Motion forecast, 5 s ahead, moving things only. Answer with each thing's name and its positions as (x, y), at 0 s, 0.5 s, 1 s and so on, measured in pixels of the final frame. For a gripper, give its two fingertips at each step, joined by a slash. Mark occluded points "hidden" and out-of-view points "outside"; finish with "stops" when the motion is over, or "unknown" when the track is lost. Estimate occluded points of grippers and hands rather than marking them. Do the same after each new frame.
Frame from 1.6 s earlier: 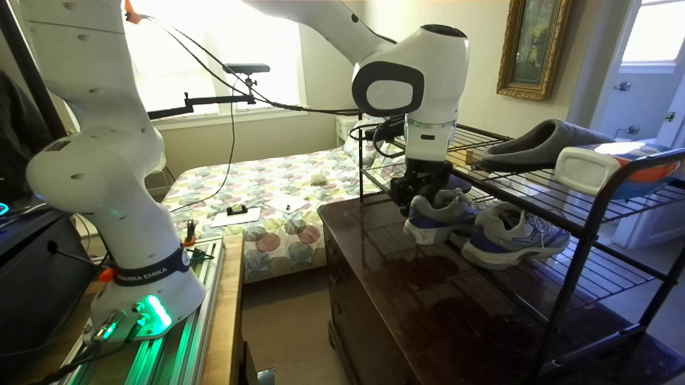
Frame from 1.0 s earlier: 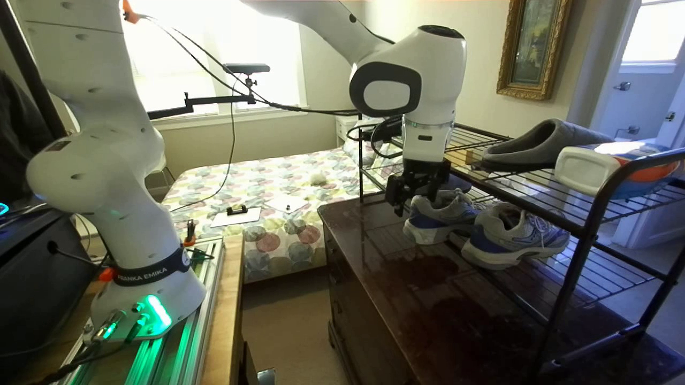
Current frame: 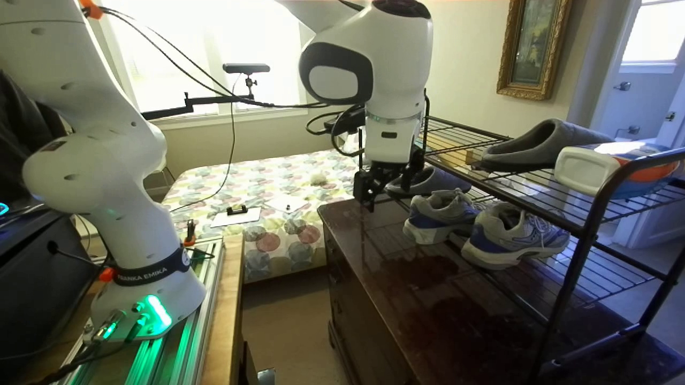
gripper: (372, 210)/(405, 192) (310, 242)/(344, 227) (347, 255)/(383, 241) (353, 260)/(391, 248) (360, 247)/(398, 243) (367, 253)/(405, 256) (362, 255)/(400, 260) (382, 242)/(418, 254) (373, 225)/(406, 238) (387, 214)/(419, 228) (392, 216)/(422, 232)

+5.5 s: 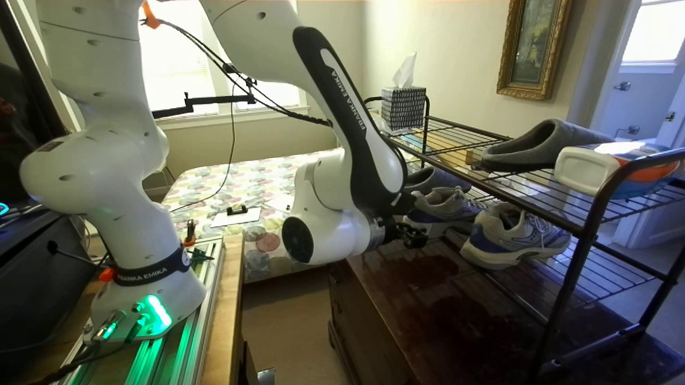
grey and blue sneaker: (448, 212) (449, 212) (449, 211) (450, 210) (452, 209) (454, 209) (459, 207) (468, 203) (477, 207) (484, 218) (482, 220)
grey and blue sneaker: (515, 236) (515, 236) (515, 236) (515, 236) (517, 237) (520, 237) (522, 237) (522, 237) (526, 240) (533, 244) (533, 244)
gripper: (391, 215)/(420, 233) (395, 215)/(424, 234) (397, 206)/(425, 224) (405, 200)/(431, 217) (418, 203)/(437, 216) (420, 206)/(440, 218) (412, 199)/(431, 210) (426, 189)/(446, 200) (444, 196)/(464, 209) (448, 213)/(469, 227) (433, 212)/(461, 231)

